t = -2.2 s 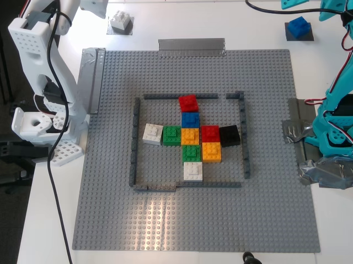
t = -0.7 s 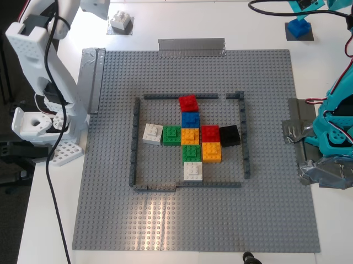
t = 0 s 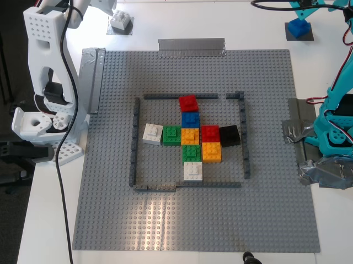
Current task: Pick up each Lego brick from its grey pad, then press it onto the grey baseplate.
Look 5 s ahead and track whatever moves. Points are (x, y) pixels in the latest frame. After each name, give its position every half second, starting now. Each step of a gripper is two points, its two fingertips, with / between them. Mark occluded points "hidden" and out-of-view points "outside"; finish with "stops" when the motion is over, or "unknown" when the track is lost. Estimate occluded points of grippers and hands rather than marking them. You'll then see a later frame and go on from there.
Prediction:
white Lego brick: (120, 20) (120, 20) (120, 20) (120, 20) (120, 20) (120, 19) (117, 11) (119, 7) (127, 32) (140, 71) (160, 105)
blue Lego brick: (299, 28) (299, 28) (299, 28) (299, 28) (299, 28) (300, 29) (306, 25) (316, 18) hidden (245, 117) (248, 151)
robot's left gripper: (325, 12)/outside (323, 16)/(315, 4) (313, 19)/(305, 9) (303, 25)/(295, 14) (300, 28)/(292, 17) (300, 27)/(295, 21) (304, 29)/(301, 25) (308, 13)/(305, 9) (259, 58)/(255, 55) (252, 121)/(247, 121) (253, 149)/(248, 151)
robot's right gripper: (113, 15)/(115, 11) (116, 18)/(122, 6) (118, 19)/(124, 7) (119, 19)/(123, 8) (118, 20)/(120, 14) (118, 20)/(119, 16) (116, 11)/(117, 7) outside (127, 33)/(131, 29) (135, 78)/(141, 76) (156, 103)/(161, 102)

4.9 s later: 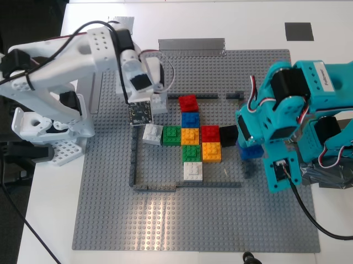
white Lego brick: (158, 104) (167, 108) (169, 113) (171, 118) (172, 119) (173, 119) (173, 119) (173, 119) (175, 119) stops
blue Lego brick: (250, 149) (238, 159) (238, 161) (238, 163) (236, 164) (235, 162) (233, 157) (232, 154) stops
robot's left gripper: (255, 145)/(250, 147) (242, 156)/(237, 157) (245, 162)/(240, 163) (242, 163)/(237, 164) (239, 164)/(234, 164) (238, 159)/(233, 160) (235, 155)/(229, 156) (234, 152)/(229, 153) (237, 154)/(232, 154) stops
robot's right gripper: (154, 100)/(159, 99) (163, 105)/(169, 104) (165, 114)/(170, 114) (164, 117)/(170, 117) (168, 118)/(174, 118) (167, 120)/(173, 119) (169, 120)/(174, 119) (174, 119)/(181, 118) (175, 118)/(187, 117) (172, 114)/(191, 110) (151, 77)/(152, 76)

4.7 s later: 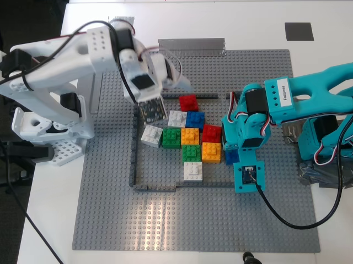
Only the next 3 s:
robot's left gripper: (237, 154)/(232, 154) (238, 154)/(227, 155) (239, 152)/(225, 153) (229, 120)/(215, 118) (267, 12)/(267, 12) (319, 6)/(319, 6) (318, 21)/(318, 21)
robot's right gripper: (167, 100)/(187, 94) (137, 62)/(138, 62) (97, 42)/(97, 41) (93, 27)/(93, 27) (109, 14)/(109, 14) (108, 10)/(108, 9) (108, 11)/(108, 11)

